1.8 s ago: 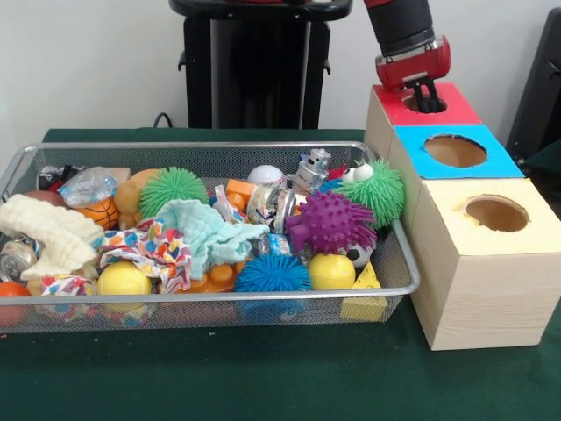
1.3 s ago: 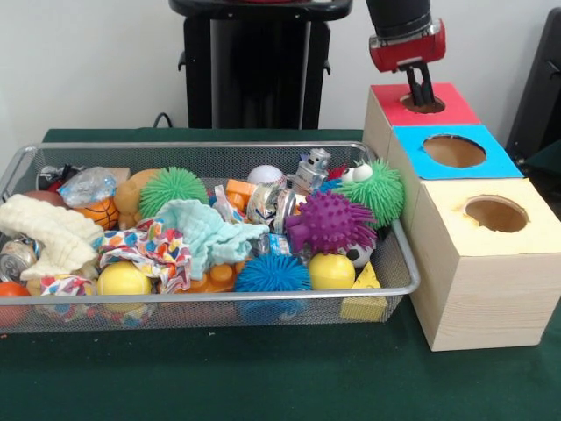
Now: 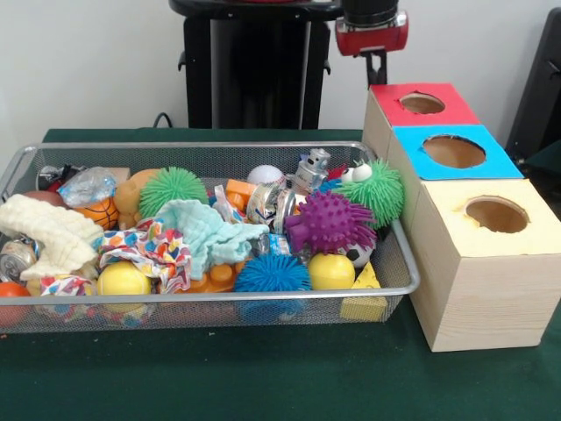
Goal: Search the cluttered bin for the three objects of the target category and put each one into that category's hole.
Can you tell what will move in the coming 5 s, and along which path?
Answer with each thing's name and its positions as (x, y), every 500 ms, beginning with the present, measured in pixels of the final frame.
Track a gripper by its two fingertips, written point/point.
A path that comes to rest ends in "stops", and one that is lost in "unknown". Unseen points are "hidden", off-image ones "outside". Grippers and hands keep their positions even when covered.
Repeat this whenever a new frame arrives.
gripper: (376, 92)/(376, 92) (345, 112)/(345, 112) (322, 133)/(322, 133) (274, 147)/(274, 147) (232, 160)/(232, 160) (207, 182)/(207, 182) (208, 190)/(208, 190) (206, 179)/(206, 179) (199, 180)/(199, 180) (180, 177)/(180, 177) (175, 185)/(175, 185)

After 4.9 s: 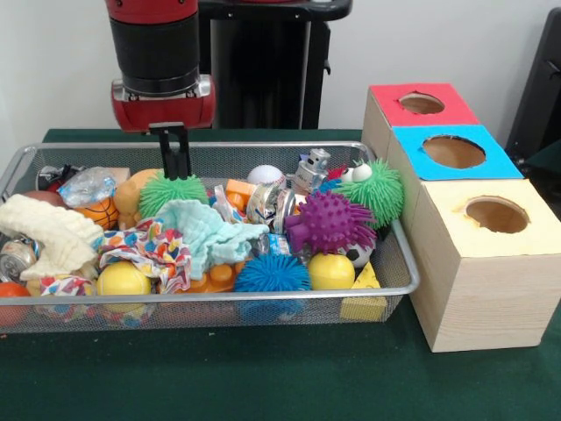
gripper: (175, 185)/(175, 185) (171, 198)/(171, 198) (141, 203)/(141, 203) (98, 188)/(95, 188) (119, 173)/(88, 178) (142, 169)/(113, 174) (164, 184)/(136, 191) (157, 177)/(127, 183) (140, 165)/(107, 170) (141, 174)/(107, 179) (145, 189)/(111, 195)

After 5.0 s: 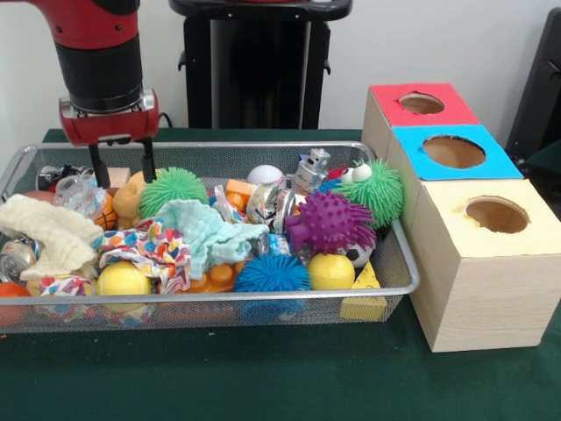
tan plush bear: (128, 209) (128, 209) (128, 209) (128, 209) (128, 209) (127, 208) (126, 208) (133, 207) (141, 206) (144, 206) (152, 189)
green spiky ball: (174, 196) (174, 196) (174, 196) (174, 196) (174, 196) (174, 196) (174, 196) (177, 196) (183, 196) (187, 195) (191, 190)
crushed clear plastic bottle: (81, 195) (81, 195) (81, 195) (80, 195) (78, 195) (66, 190) (57, 188) (65, 191) (70, 191) stops
gripper: (140, 182)/(106, 187) (152, 197)/(118, 203) (164, 205)/(132, 212) (166, 206)/(134, 213) (153, 206)/(121, 212) (136, 204)/(105, 210) (126, 202)/(95, 208) (137, 208)/(107, 214) (160, 218)/(139, 223) (156, 222)/(154, 223) (159, 212)/(156, 212)

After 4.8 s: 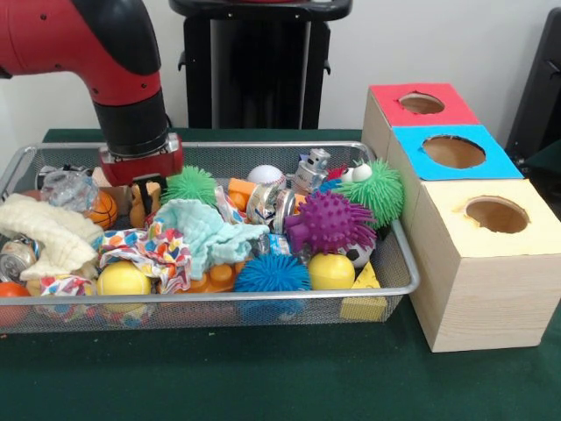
tan plush bear: (146, 204) (158, 173) (170, 152) (194, 140) (232, 128) (272, 129) (311, 141) (335, 144) (338, 144) (341, 141) (339, 126)
green spiky ball: (188, 194) (194, 186) (201, 177) (215, 169) (236, 161) (258, 159) (281, 159) (294, 155) (298, 155) (301, 154) (304, 150)
silver toy robot: (311, 174) (311, 174) (311, 174) (311, 174) (311, 174) (312, 173) (317, 174) (324, 176) stops
gripper: (159, 219)/(157, 220) (167, 178)/(164, 178) (182, 158)/(179, 158) (211, 144)/(208, 145) (248, 128)/(245, 129) (282, 138)/(280, 138) (331, 154)/(329, 154) (348, 152)/(345, 153) (344, 153)/(342, 153) (350, 152)/(348, 152) (348, 129)/(345, 129)

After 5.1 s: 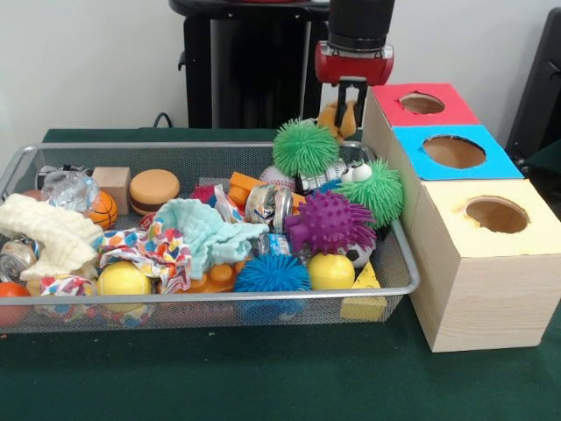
tan plush bear: (337, 121) (324, 127) (329, 145) (336, 149) (339, 150) (346, 156) (350, 159) (347, 145) (347, 131) (349, 125) (353, 130)
green spiky ball: (305, 148) (299, 153) (296, 160) (301, 160) (302, 162) (307, 164) (310, 165) (311, 162) (316, 156) (320, 152) (323, 152)
gripper: (345, 128)/(342, 128) (332, 136)/(329, 136) (335, 159)/(333, 159) (342, 162)/(340, 162) (347, 165)/(344, 165) (356, 172)/(353, 172) (358, 177)/(355, 177) (355, 160)/(353, 160) (355, 142)/(353, 142) (359, 138)/(356, 138) (362, 143)/(359, 143)

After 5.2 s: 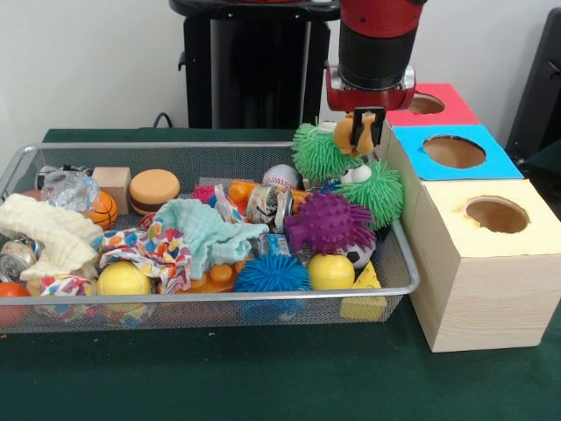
tan plush bear: (356, 134) (378, 120) (401, 103) (410, 94) (403, 99) (420, 93) (440, 85) (445, 98) (444, 110) stops
green spiky ball: (324, 152) (344, 146) (361, 141) stops
gripper: (364, 147)/(361, 147) (391, 137)/(389, 137) (416, 111)/(413, 111) (421, 102)/(418, 102) (412, 109)/(410, 109) (428, 105)/(425, 105) (455, 90)/(452, 90) (453, 109)/(451, 109) (452, 127)/(450, 128) stops

